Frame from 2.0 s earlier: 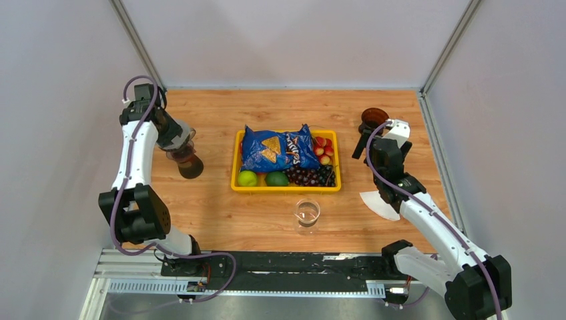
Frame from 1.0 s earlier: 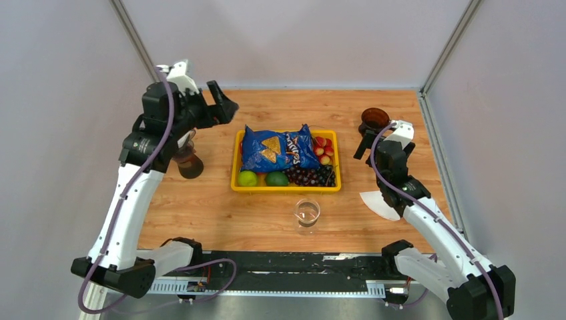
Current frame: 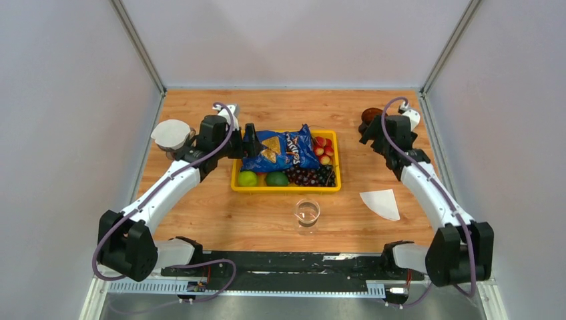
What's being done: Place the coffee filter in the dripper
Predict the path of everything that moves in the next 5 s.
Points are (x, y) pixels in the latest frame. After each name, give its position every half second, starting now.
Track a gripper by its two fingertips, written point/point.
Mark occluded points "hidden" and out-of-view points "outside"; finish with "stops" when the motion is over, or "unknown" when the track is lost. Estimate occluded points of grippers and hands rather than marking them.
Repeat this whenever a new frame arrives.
brown coffee dripper: (373, 121) (372, 123) (372, 123) (371, 121) (367, 121) (341, 134) (306, 183) (304, 199) (306, 203) stops
robot's right gripper: (366, 136)/(389, 147) (373, 115)/(391, 127) (379, 121)/(388, 127) (386, 122)/(387, 124) (383, 117)/(383, 118) (346, 127)/(346, 127) (313, 171)/(313, 171) (309, 186)/(309, 186) (312, 189)/(313, 189) stops

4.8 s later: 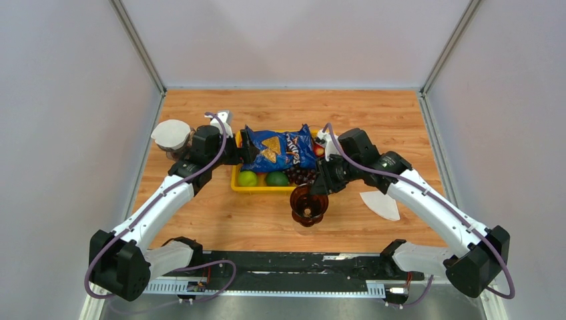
white paper coffee filter: (381, 202) (381, 202) (381, 202) (381, 202) (381, 202) (381, 201) (373, 194) (369, 191) (367, 190) (363, 189) (359, 186)
robot's right gripper: (311, 192)/(315, 189) (309, 190)/(321, 184) (333, 156)/(359, 154) (384, 188)/(406, 205) (387, 198)/(407, 215) (391, 200)/(398, 206) (387, 196)/(387, 196) (385, 185)/(385, 185) (366, 196)/(383, 205) (371, 201)/(378, 204) (372, 195)/(372, 195)

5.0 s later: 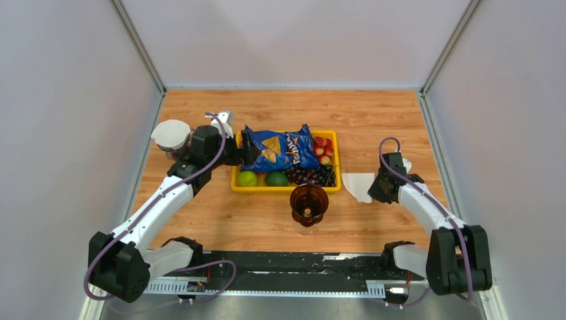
white paper coffee filter: (359, 186) (363, 150) (331, 136) (303, 142) (291, 155) (288, 156) (287, 153) (287, 149) (287, 148) (287, 148) (288, 152)
robot's left gripper: (239, 151)/(260, 151) (241, 151)/(262, 152) (261, 141)/(276, 152) (273, 128)/(285, 147) (282, 141)/(289, 155) (288, 147)/(288, 147) (282, 144)/(282, 144) stops
robot's right gripper: (372, 195)/(372, 195) (371, 161)/(372, 161) (349, 145)/(349, 145) (320, 143)/(320, 143) (306, 148)/(306, 148) (305, 146)/(308, 138) (317, 133)/(342, 124) (308, 146)/(330, 138) (308, 141)/(329, 132) (305, 146)/(325, 136) (302, 147)/(320, 136)

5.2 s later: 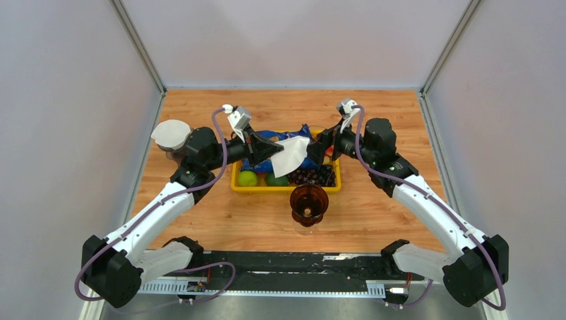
white paper coffee filter: (289, 155) (294, 161) (296, 163) (298, 159) (302, 143) stops
robot's left gripper: (283, 147)/(283, 147) (290, 153)/(290, 153) (291, 155)/(291, 155) (289, 144)/(294, 159) (268, 133)/(285, 145) (285, 133)/(303, 149) (282, 134)/(302, 148) (289, 138)/(292, 140) (290, 131)/(290, 131) stops
robot's right gripper: (300, 148)/(316, 135) (297, 158)/(304, 145) (299, 159)/(300, 155) (299, 157)/(299, 157) (308, 142)/(308, 142) (305, 142)/(305, 142) (304, 146)/(304, 146) (303, 147)/(303, 147) (304, 148)/(304, 148) (308, 149)/(308, 149) (309, 150)/(309, 150)

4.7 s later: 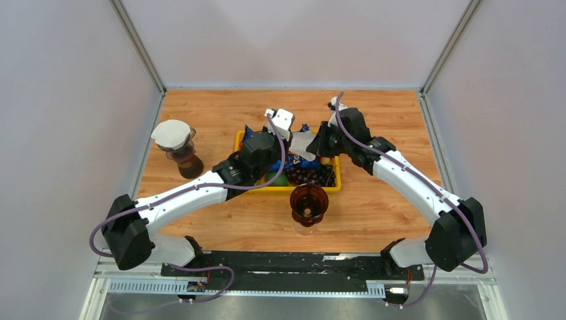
white paper coffee filter: (302, 145) (301, 144) (307, 144) (313, 144) (319, 152) (324, 182) (321, 200) (313, 199) stops
robot's left gripper: (291, 135)/(291, 135) (288, 131)/(288, 131) (290, 129)/(293, 130) (280, 131)/(302, 147) (267, 131)/(291, 142) (262, 133)/(287, 141) (264, 135)/(289, 143) (265, 136)/(289, 143) (265, 136)/(289, 143) (261, 135)/(285, 141) (254, 134)/(279, 137)
robot's right gripper: (309, 148)/(309, 148) (307, 151)/(307, 151) (307, 150)/(307, 150) (318, 149)/(318, 149) (326, 151)/(326, 151) (334, 185)/(334, 185) (325, 196)/(326, 196) (319, 195)/(327, 192) (321, 180)/(330, 177) (316, 192)/(320, 190) (309, 195)/(313, 193)

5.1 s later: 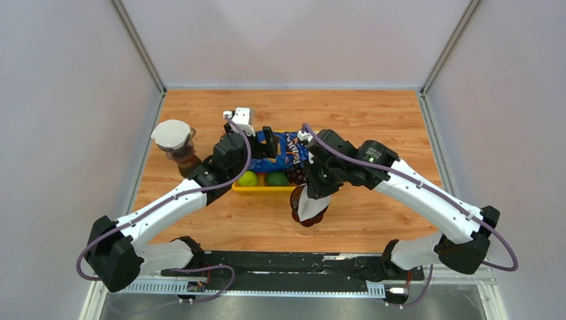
robot's right gripper: (309, 195)/(314, 193) (308, 199)/(314, 196) (302, 204)/(314, 197) (306, 201)/(310, 199) (306, 204)/(310, 201) (305, 206)/(309, 203) (305, 209)/(309, 206) (304, 210)/(309, 207) (302, 211)/(307, 207) (301, 210)/(308, 205) (299, 210)/(309, 202)

